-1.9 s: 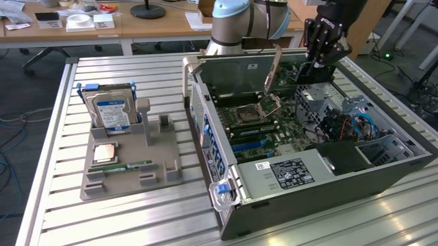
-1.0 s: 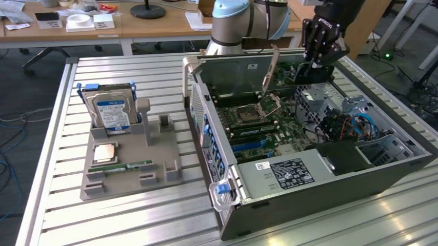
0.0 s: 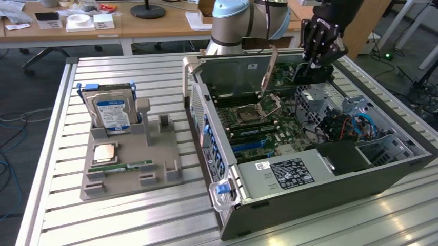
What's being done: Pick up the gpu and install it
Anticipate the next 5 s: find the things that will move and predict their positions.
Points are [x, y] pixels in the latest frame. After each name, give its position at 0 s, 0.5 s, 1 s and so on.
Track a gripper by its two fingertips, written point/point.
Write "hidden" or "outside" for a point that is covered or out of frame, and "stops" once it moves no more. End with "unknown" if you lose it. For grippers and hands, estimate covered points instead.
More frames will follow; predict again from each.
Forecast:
graphics card with metal bracket: [298, 73] [297, 74] [297, 74] [296, 75] [294, 77] [292, 79] [291, 80] stops
gripper: [304, 70]/[307, 74] [304, 71]/[307, 75] [303, 71]/[307, 75] [303, 72]/[306, 76] [300, 74]/[304, 78] [298, 76]/[302, 80] [297, 77]/[301, 81] [298, 77]/[301, 81] [297, 78]/[301, 82] stops

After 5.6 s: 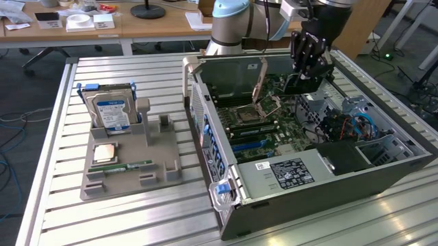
graphics card with metal bracket: [288, 84] [287, 85] [287, 85] [286, 86] [285, 86] [284, 86] [282, 86] [281, 88] [282, 90] [281, 93] [279, 97]
gripper: [294, 81]/[298, 85] [294, 81]/[297, 86] [294, 81]/[297, 86] [292, 82]/[296, 86] [291, 83]/[294, 87] [291, 83]/[294, 87] [288, 83]/[292, 88] [288, 85]/[291, 89] [289, 87]/[292, 92] [286, 89]/[289, 94] [284, 92]/[287, 97]

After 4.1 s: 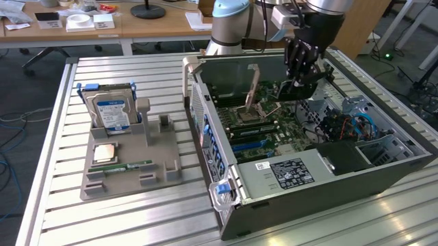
graphics card with metal bracket: [282, 91] [280, 94] [279, 97] [277, 101] [275, 103] [275, 103] [275, 104] [274, 106] stops
gripper: [288, 88]/[292, 92] [286, 90]/[289, 95] [284, 93]/[287, 98] [284, 97]/[287, 102] [283, 99]/[286, 104] [283, 99]/[286, 104] [282, 99]/[286, 104] [282, 101]/[285, 106] stops

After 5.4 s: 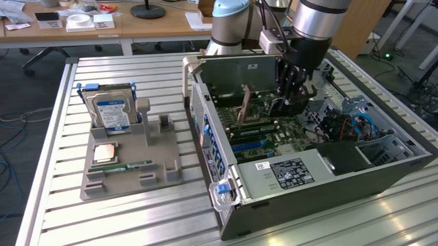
graphics card with metal bracket: [272, 109] [272, 110] [271, 111] [271, 112] [270, 112] [270, 113] [270, 114] [269, 115] [269, 117] [268, 119] [266, 121]
gripper: [280, 104]/[283, 109] [280, 105]/[283, 110] [279, 106]/[282, 111] [278, 107]/[281, 112] [278, 107]/[281, 112] [278, 107]/[281, 112] [277, 108]/[280, 113] [277, 111]/[280, 116] [276, 112]/[279, 117] [275, 114]/[278, 119] [273, 116]/[276, 121]

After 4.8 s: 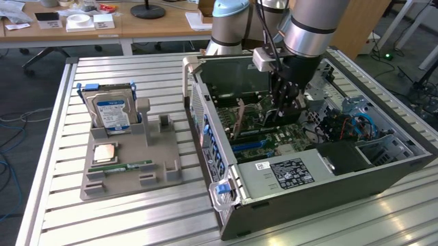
graphics card with metal bracket: [267, 121] [265, 122] [265, 123] [264, 123] [264, 124] [264, 125] [263, 126] [263, 126] [261, 128] [259, 129] [257, 130]
gripper: [274, 115]/[277, 120] [272, 116]/[275, 121] [272, 117]/[275, 122] [272, 118]/[275, 123] [271, 119]/[274, 124] [271, 119]/[274, 124] [271, 120]/[274, 125] [270, 121]/[273, 126] [269, 122]/[271, 127] [266, 123]/[269, 128] [264, 125]/[267, 130]

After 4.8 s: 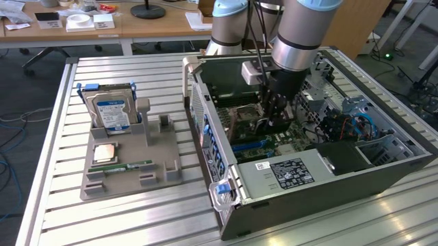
graphics card with metal bracket: [258, 130] [256, 131] [255, 132] [254, 133] [253, 133] [252, 134] [251, 135] [250, 135] stops
gripper: [265, 124]/[268, 129] [264, 125]/[266, 130] [262, 126]/[265, 131] [261, 128]/[263, 133] [260, 128]/[263, 133] [259, 129]/[262, 134] [259, 130]/[261, 135] [258, 130]/[261, 135] stops

